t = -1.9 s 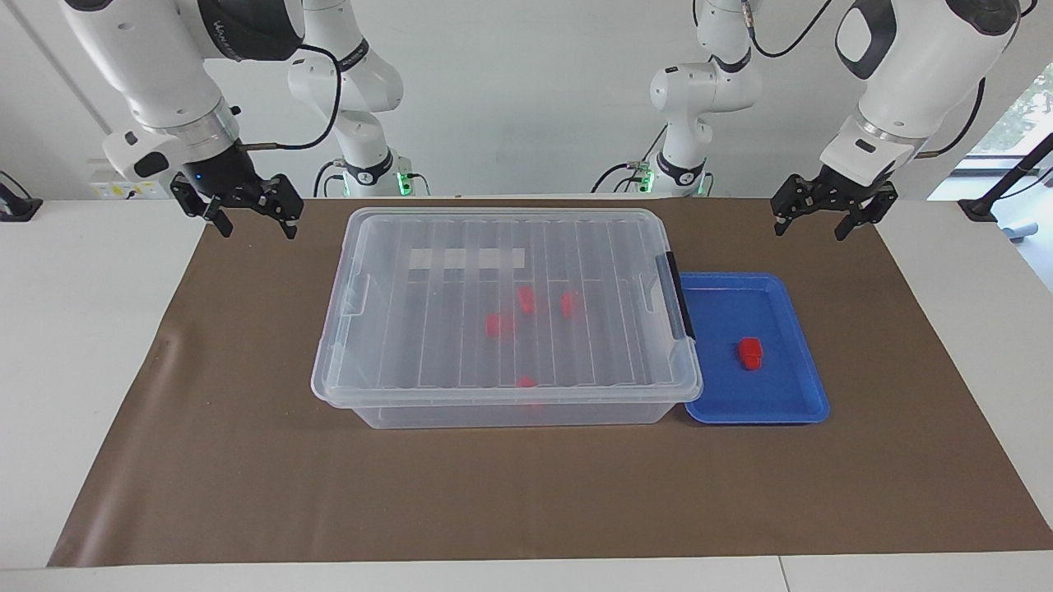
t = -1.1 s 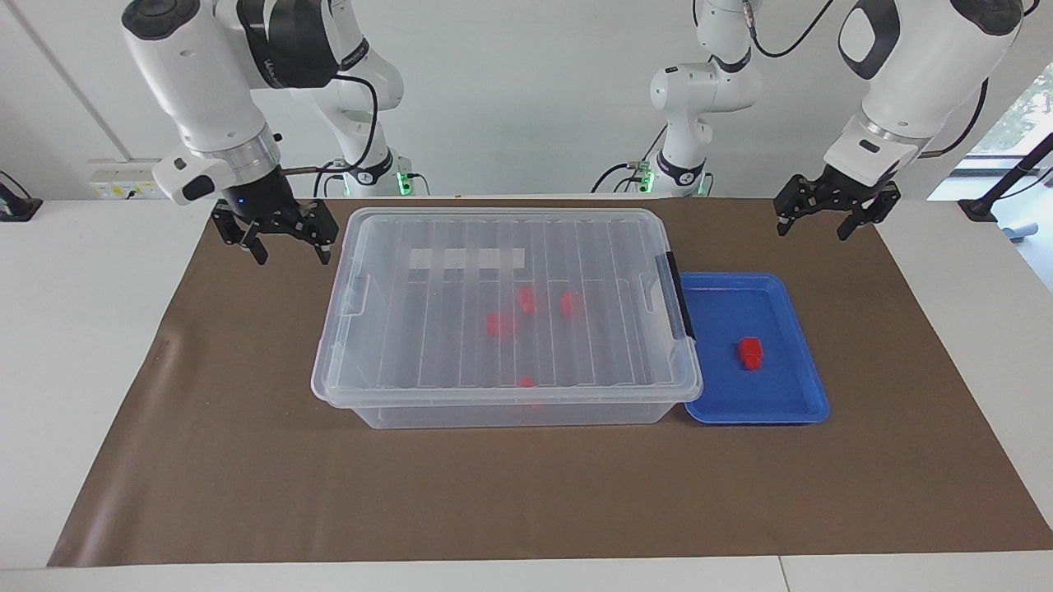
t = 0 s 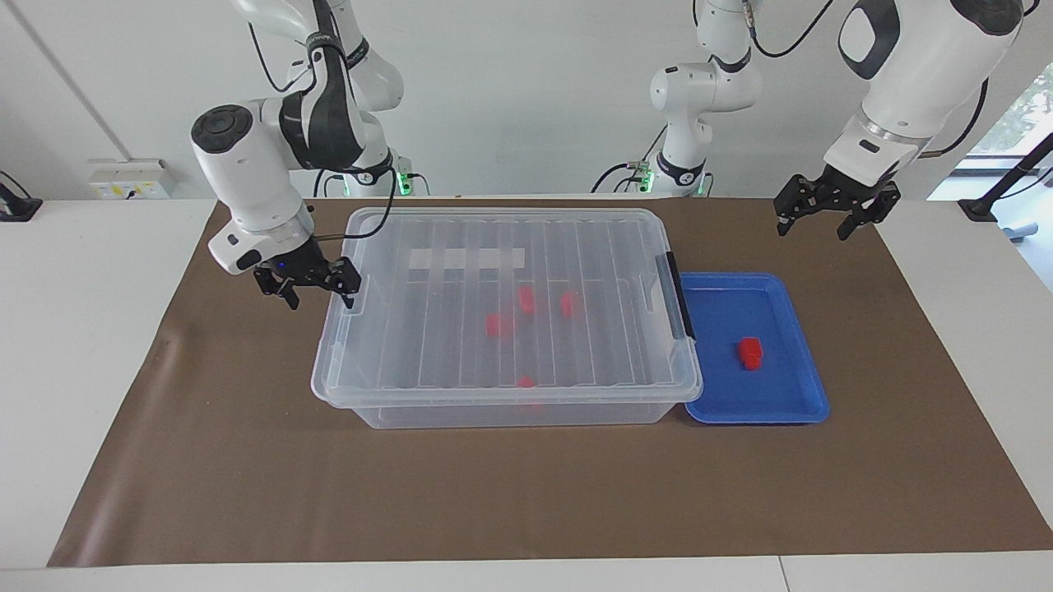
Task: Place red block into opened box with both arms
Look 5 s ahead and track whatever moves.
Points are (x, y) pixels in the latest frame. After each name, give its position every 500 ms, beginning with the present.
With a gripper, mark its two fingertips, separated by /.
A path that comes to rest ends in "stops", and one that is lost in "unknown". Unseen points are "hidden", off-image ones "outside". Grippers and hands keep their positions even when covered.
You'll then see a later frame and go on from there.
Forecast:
clear plastic box lid: (507, 304) (489, 304) (448, 304) (425, 303) (400, 302) (383, 301) (372, 301) stops
robot's left gripper: (787, 230)/(844, 233) (787, 230)/(844, 233) (787, 230)/(844, 233) (786, 230)/(842, 233) (795, 230)/(851, 232) (792, 228)/(848, 231) (796, 235)/(853, 237) (781, 295)/(834, 296) (750, 330)/(797, 330) (734, 343)/(779, 344) (728, 354)/(767, 355)
robot's right gripper: (298, 305)/(349, 305) (274, 311)/(326, 308) (231, 311)/(284, 306) (211, 310)/(265, 304) (186, 308)/(241, 302) (168, 306)/(224, 299) (154, 306)/(211, 299) (151, 306)/(208, 299) (167, 293)/(228, 283) (252, 230)/(313, 227) (259, 232)/(319, 229)

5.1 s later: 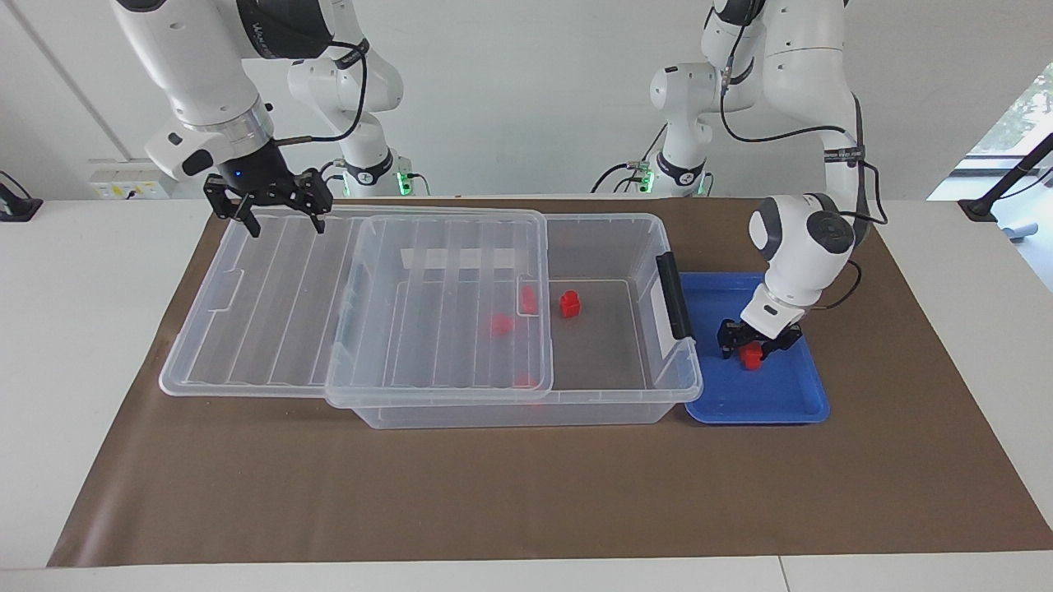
red block: (750, 352) (754, 344) (749, 310) (671, 295) (620, 326) (603, 351) (599, 363) stops
robot's left gripper: (730, 355)/(764, 355) (745, 344)/(761, 344) (741, 306)/(759, 306) (660, 291)/(678, 290) (603, 326)/(620, 324) (586, 359)/(602, 357) (591, 366)/(607, 364) (587, 364)/(626, 361) (601, 327)/(649, 322) (663, 300)/(713, 297) (731, 292)/(783, 292)
robot's right gripper: (259, 232)/(319, 229) (243, 229)/(303, 228) (210, 223)/(271, 222) (211, 223)/(271, 222) (211, 223)/(271, 222) (211, 223)/(271, 222) (212, 223)/(272, 222) (202, 229)/(249, 227) (159, 249)/(160, 249) (167, 294)/(167, 294) (198, 303)/(198, 303)

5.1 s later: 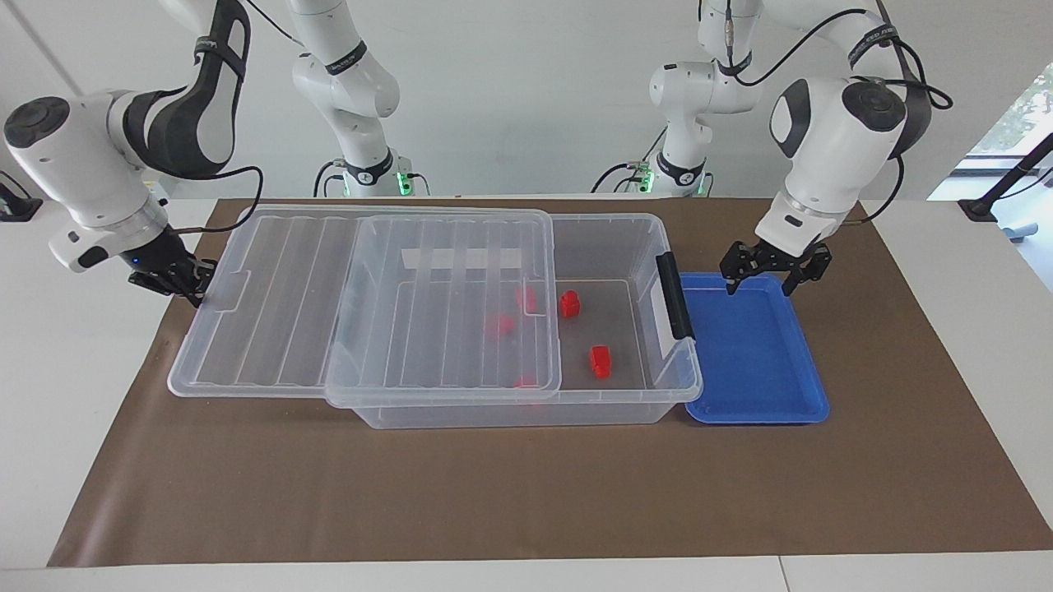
clear plastic box lid: (375, 303) (415, 304) (453, 304) (478, 304) (493, 304) (499, 304) stops
robot's left gripper: (737, 289)/(789, 289) (770, 256)/(826, 257) (788, 236)/(845, 238) stops
robot's right gripper: (200, 304)/(201, 304) (235, 309)/(235, 309) (273, 311)/(273, 311) (296, 310)/(297, 310) (313, 309)/(313, 309) (320, 309)/(321, 309) (322, 308)/(323, 308) (280, 286)/(312, 287) (226, 243)/(283, 245) (217, 234)/(274, 238) (216, 235)/(273, 239)

